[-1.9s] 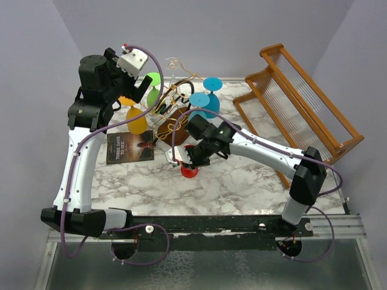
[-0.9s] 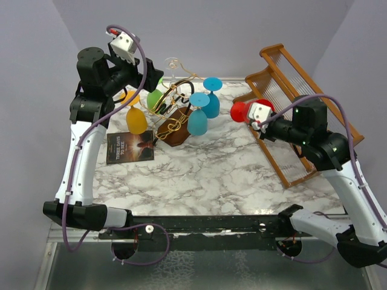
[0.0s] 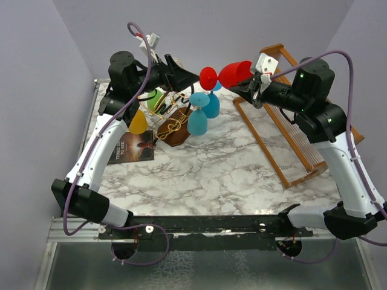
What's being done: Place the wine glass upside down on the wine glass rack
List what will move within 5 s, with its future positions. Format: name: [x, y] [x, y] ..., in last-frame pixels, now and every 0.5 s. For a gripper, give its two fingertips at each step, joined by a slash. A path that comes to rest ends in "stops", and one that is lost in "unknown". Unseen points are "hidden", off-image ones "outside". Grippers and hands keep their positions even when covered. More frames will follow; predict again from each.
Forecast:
red wine glass: [229, 75] [227, 77] [226, 79] [216, 82] [205, 94] [179, 123] [157, 139] [156, 136] [157, 134] [165, 135] [168, 136]
robot's left gripper: [187, 74]/[198, 76] [197, 80]/[202, 80] [202, 81]/[202, 81] [197, 80]/[197, 80] [181, 67]/[181, 68] [173, 96]/[173, 97] [152, 114]/[152, 114] [158, 115]/[158, 116] [164, 113]/[164, 113] [171, 114]/[171, 114] [177, 116]/[177, 116]
robot's right gripper: [229, 87]/[230, 86] [227, 89]/[228, 88] [227, 92]/[227, 90] [229, 108]/[242, 79] [241, 118]/[256, 90] [239, 116]/[256, 91] [229, 134]/[239, 110] [228, 136]/[238, 113] stops

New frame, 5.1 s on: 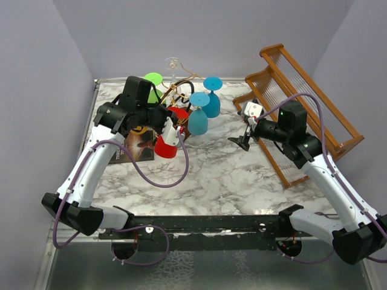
red wine glass: [169, 137] [172, 144] [170, 143] [169, 143] [170, 141] [175, 140] [173, 140] stops
robot's left gripper: [178, 116]/[178, 117] [180, 123]/[180, 123] [176, 126]/[176, 126] [172, 125]/[171, 128] [171, 129]/[169, 132] [169, 128]/[165, 136] [167, 116]/[163, 132] [124, 75]/[148, 93] [110, 79]/[138, 83] [104, 81]/[133, 83] [109, 84]/[137, 88]
robot's right gripper: [228, 137]/[237, 113] [228, 139]/[237, 115] [228, 140]/[236, 115] [228, 140]/[236, 115] [228, 140]/[236, 116] [229, 139]/[237, 115] [232, 134]/[240, 109] [234, 119]/[248, 98] [238, 94]/[261, 81] [244, 98]/[268, 83] [255, 97]/[280, 82]

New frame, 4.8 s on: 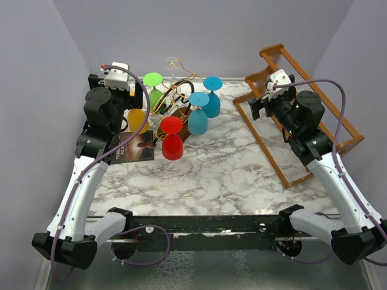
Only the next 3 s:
robot's left gripper: [108, 82]/[137, 86] [108, 84]/[137, 89] [106, 87]/[135, 91] [103, 92]/[132, 96] stops
robot's right gripper: [249, 98]/[273, 84] [259, 97]/[285, 82] [263, 102]/[290, 87] [265, 107]/[292, 92] [267, 107]/[294, 94] stops

